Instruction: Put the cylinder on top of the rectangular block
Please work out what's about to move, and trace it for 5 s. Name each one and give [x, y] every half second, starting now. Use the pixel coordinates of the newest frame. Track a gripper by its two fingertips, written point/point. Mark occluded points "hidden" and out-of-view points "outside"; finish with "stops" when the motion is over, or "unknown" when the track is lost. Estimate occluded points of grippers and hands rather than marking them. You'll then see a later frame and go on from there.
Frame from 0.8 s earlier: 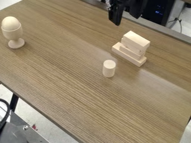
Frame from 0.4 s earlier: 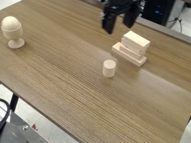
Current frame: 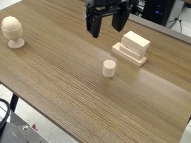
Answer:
wooden cylinder: [109, 68] [109, 68] [109, 68] [109, 68] [109, 68] [108, 64] [118, 44] [130, 34] [139, 32] [139, 34] [138, 36]
black robot gripper: [95, 37]/[119, 31] [98, 51]/[122, 46] [100, 65]/[124, 61] [100, 72]/[124, 70] [99, 75]/[122, 71] [100, 68]/[117, 65] [111, 48]/[127, 44] [125, 37]/[140, 34] [134, 34]/[148, 32] [132, 36]/[148, 34] [126, 33]/[148, 30]

